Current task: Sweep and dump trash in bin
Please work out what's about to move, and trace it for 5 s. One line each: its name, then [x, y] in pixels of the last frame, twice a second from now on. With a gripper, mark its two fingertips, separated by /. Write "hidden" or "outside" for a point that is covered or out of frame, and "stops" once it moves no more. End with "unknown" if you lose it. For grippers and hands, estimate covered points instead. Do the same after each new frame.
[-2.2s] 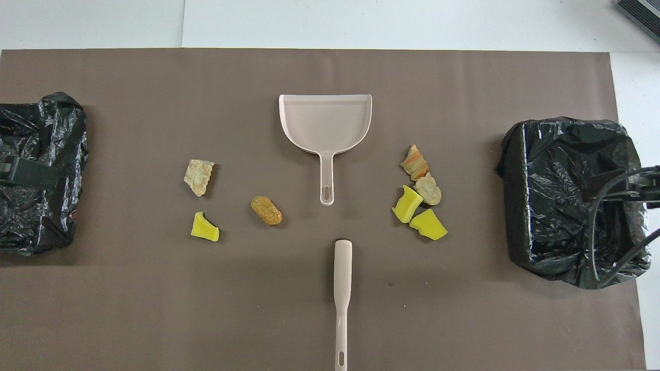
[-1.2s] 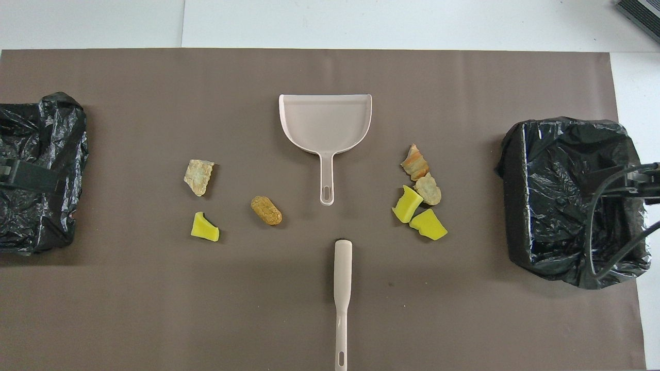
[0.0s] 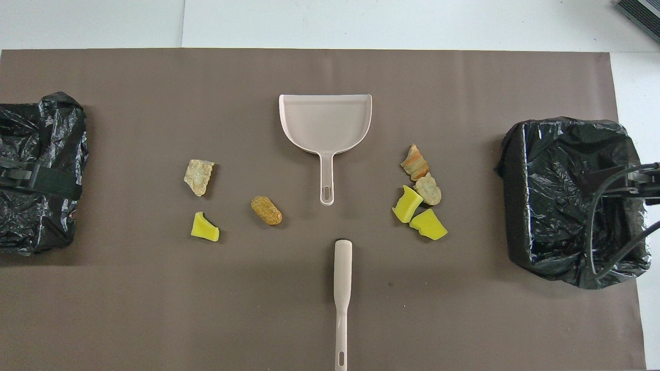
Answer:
beige hand brush: [342, 304] [342, 304] [342, 304] [342, 304] [342, 304] [342, 304] [342, 304] [340, 303] [297, 272] [249, 244] [201, 229]
brown oval nugget: [266, 210] [266, 210] [266, 210] [266, 210] [266, 210] [266, 210] [266, 210] [266, 210] [255, 207] [247, 205] hidden
robot's left gripper: [75, 191]/[11, 183] [126, 205]/[64, 194] [230, 236]/[176, 227] [301, 267]/[254, 258] [349, 307]/[308, 298] [362, 332]/[323, 323] [351, 325]/[333, 321] [326, 317]/[315, 315] [279, 270]/[268, 271] [252, 252]/[241, 253] [200, 249]/[188, 250]
robot's right gripper: [646, 196]/[587, 190] [647, 197]/[587, 191] [646, 197]/[587, 191] [640, 202]/[582, 195] [586, 194]/[531, 190] [473, 160]/[424, 154] [386, 158]/[344, 154] [350, 169]/[310, 169] [348, 178]/[310, 180] [348, 183]/[315, 187] [338, 186]/[319, 188]

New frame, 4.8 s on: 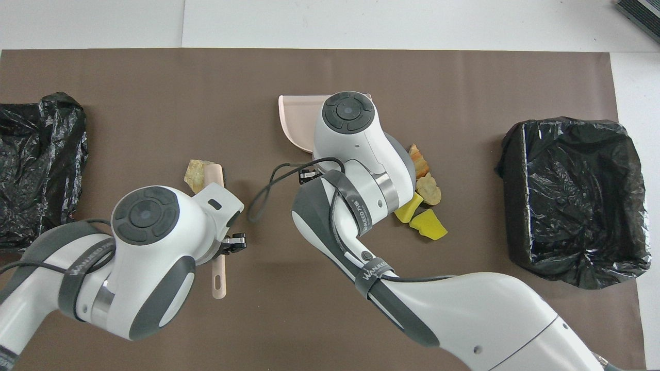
beige dustpan: [326, 136] [324, 136] [323, 135] [324, 128] [340, 189] [327, 229] [325, 238] [328, 238] [332, 238] [334, 231] [358, 194]
beige hand brush: [217, 231] [174, 223] [146, 196] [146, 188] [153, 202] [163, 220] [199, 237] [258, 261] [272, 271] [246, 268] [239, 272]
pale bread chunk: [199, 176] [199, 176] [199, 176] [199, 176] [200, 178] [209, 184] [241, 194] [298, 206] [315, 207] [314, 202] [339, 160]
yellow sponge piece: hidden [204, 228] [204, 228] [204, 228] [204, 228] [205, 229] [225, 240] [281, 268] [307, 270] [306, 262] [321, 223]
brown oval nugget: hidden [219, 206] [219, 206] [219, 206] [219, 207] [224, 214] [248, 229] [296, 247] [312, 255] [313, 247] [332, 209]
robot's left gripper: [223, 247]/[211, 249] [178, 241]/[166, 241] [147, 213]/[135, 212] [141, 207]/[130, 204] [147, 220]/[137, 216] [155, 239]/[145, 235] [192, 251]/[181, 248] [262, 283]/[251, 279] [273, 291]/[261, 288] [246, 285]/[234, 283] [240, 289]/[227, 287]
robot's right gripper: [340, 185]/[318, 188] [335, 187]/[322, 189] [336, 187]/[323, 189] [385, 172]/[373, 181] [416, 209]/[411, 222] [391, 244]/[387, 258] [392, 254]/[388, 268] [396, 255]/[392, 269] [399, 257]/[395, 270] [399, 252]/[395, 265] [413, 225]/[406, 238]

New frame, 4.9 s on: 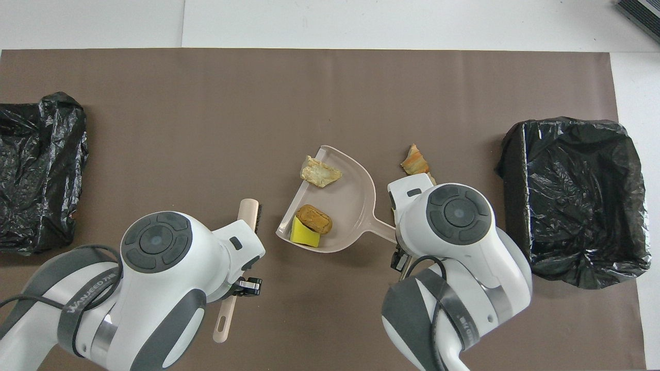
beige dustpan: [339, 204] [428, 155] [567, 168] [630, 182] [648, 193] [649, 197] [640, 186] [614, 162] [541, 136] [434, 125] [350, 135]
beige hand brush: [236, 270] [251, 281] [299, 313] [322, 329] [324, 331] [329, 330] stops
pale bread chunk: [320, 172] [409, 117] [541, 129] [615, 147] [613, 170] [558, 206] [547, 210] stops
yellow sponge piece: [304, 233] [383, 186] [523, 201] [604, 218] [620, 232] [603, 237] [584, 227] [573, 230] [567, 232] stops
brown oval nugget: [313, 218] [399, 172] [537, 186] [617, 203] [629, 214] [604, 217] [582, 194] [585, 194] hidden [587, 194] [587, 194]
robot's left gripper: [239, 288]/[227, 287] [255, 299]/[243, 298] [305, 333]/[292, 333] [328, 353]/[317, 352] [331, 356]/[320, 356] [339, 343]/[310, 345] [319, 279]/[275, 283] [224, 213]/[173, 212] [134, 201]/[71, 197] [104, 193]/[37, 187] [102, 198]/[34, 191]
robot's right gripper: [407, 233]/[401, 246] [507, 197]/[500, 211] [653, 210]/[647, 224] outside outside outside outside outside [613, 211]/[593, 220] [449, 195]/[432, 199] [346, 192]/[331, 190]

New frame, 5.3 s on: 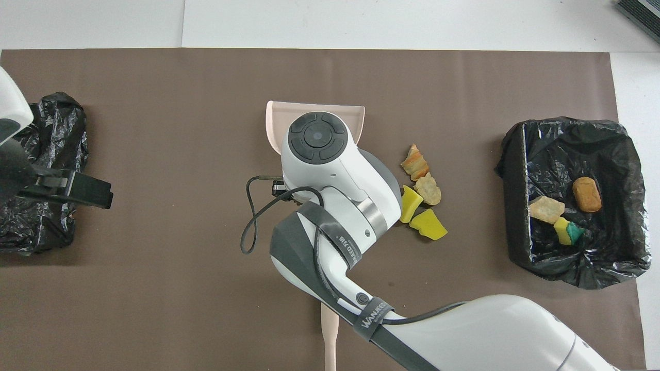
beige hand brush: [330, 330] [330, 330] [330, 330] [330, 330] [330, 330] [330, 330] [330, 330] [331, 330] [337, 327] [393, 303] [442, 263]
robot's left gripper: [103, 198]/[35, 192] [100, 198]/[32, 192] [93, 197]/[25, 192] [92, 197]/[24, 192] [92, 197]/[24, 192] [87, 196]/[19, 192] [85, 196]/[17, 192] [82, 196]/[14, 192] [85, 196]/[17, 193] [136, 175]/[75, 168] [241, 168]/[193, 159]
robot's right gripper: [313, 201]/[299, 200] [320, 194]/[307, 193] [334, 195]/[306, 193] [348, 236]/[305, 235] [353, 332]/[310, 329] [360, 366]/[318, 363] [355, 368]/[316, 368] [343, 370]/[324, 370] [340, 365]/[329, 365] [404, 339]/[392, 340] [485, 281]/[474, 287]

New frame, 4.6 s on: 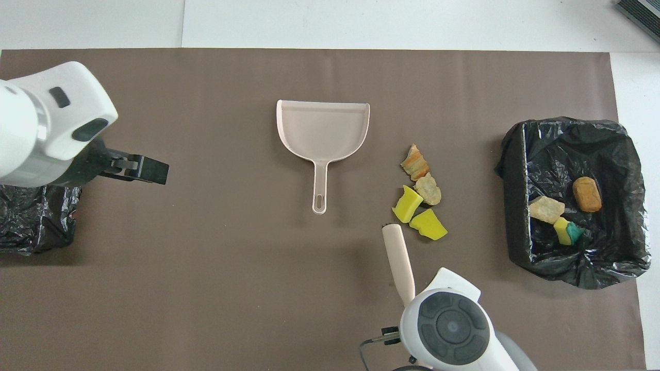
beige dustpan: [323, 143] [323, 143] [323, 143] [323, 143] [319, 140] [294, 160] [283, 193] [283, 217] [289, 221] [289, 216] [289, 211]
beige hand brush: [407, 297] [451, 254] [486, 216] [454, 235] [448, 240] [470, 260] [456, 264] [418, 266] [357, 279] [391, 255] [443, 218]
small pale bread piece: [428, 189] [428, 189] [428, 189] [422, 192] [410, 197] [407, 198] [407, 198] [394, 196] [372, 197] stops
yellow sponge piece: [407, 204] [407, 204] [407, 204] [403, 206] [389, 210] [386, 210] [386, 210] [371, 204] [348, 192] stops
yellow sponge piece: [429, 225] [429, 225] [429, 225] [425, 226] [411, 231] [408, 232] [408, 232] [388, 233] [319, 236] [302, 228] [303, 220]
robot's left gripper: [160, 174]/[102, 165] [263, 167]/[218, 160] [325, 176]/[286, 172] [333, 173]/[298, 171] [321, 168]/[308, 167] [276, 188]/[264, 180] [240, 213]/[235, 201] [249, 230]/[246, 216] [253, 235]/[251, 222] [253, 234]/[249, 221] [250, 228]/[246, 215]
robot's right gripper: [423, 328]/[411, 330] [496, 270]/[485, 275] [500, 237]/[489, 241] [466, 256]/[455, 257] [451, 266]/[440, 267] [486, 287]/[474, 288] [474, 293]/[462, 294] [435, 283]/[425, 284] [364, 309]/[354, 310] [379, 301]/[368, 301] [477, 230]/[466, 235]

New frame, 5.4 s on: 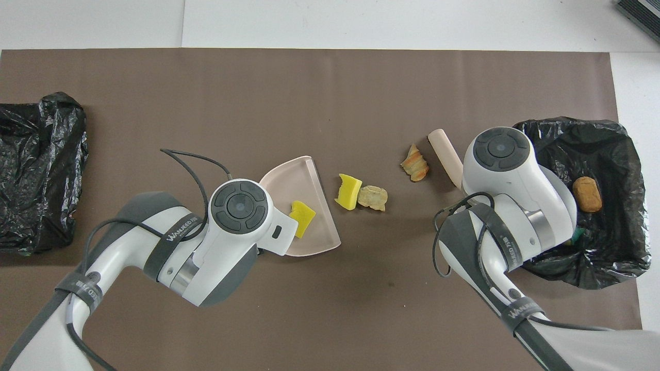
beige dustpan: [288, 209] [288, 209] [288, 209] [276, 204] [254, 195] [136, 159] [33, 156] [8, 166] [1, 175] hidden hidden
beige hand brush: [468, 188] [391, 221] [342, 243] [348, 267] [373, 302] [358, 308] [354, 310] [350, 305] [348, 299] [351, 294] [356, 290]
orange-striped bread piece: [415, 163] [361, 187] [314, 202] [296, 195] [277, 187] [161, 152] [53, 151] [17, 159] [8, 171] [27, 183] [28, 179]
small pale bread piece: [372, 199] [344, 217] [312, 234] [292, 232] [271, 224] [155, 197] [46, 194] hidden hidden [1, 203] hidden
yellow sponge piece: [349, 192] [323, 199] [291, 201] [270, 190] [249, 178] [128, 144] [23, 143] hidden hidden [11, 158] [15, 161]
yellow sponge piece: [301, 218] [294, 220] [283, 221] [265, 217] [242, 208] [122, 177] [20, 175] hidden hidden hidden hidden
robot's left gripper: [249, 230]/[245, 218] [249, 231]/[245, 219] [249, 232]/[244, 220] [246, 232]/[243, 219] [206, 212]/[204, 198] [73, 182]/[70, 167] outside outside outside outside outside
robot's right gripper: [483, 207]/[473, 211] [406, 246]/[397, 248] [327, 282]/[317, 282] [371, 292]/[359, 292] [383, 339]/[370, 340] [365, 345]/[354, 344] [359, 347]/[348, 346] [358, 345]/[347, 345] [354, 329]/[343, 329] [358, 324]/[348, 325] [364, 321]/[354, 321]

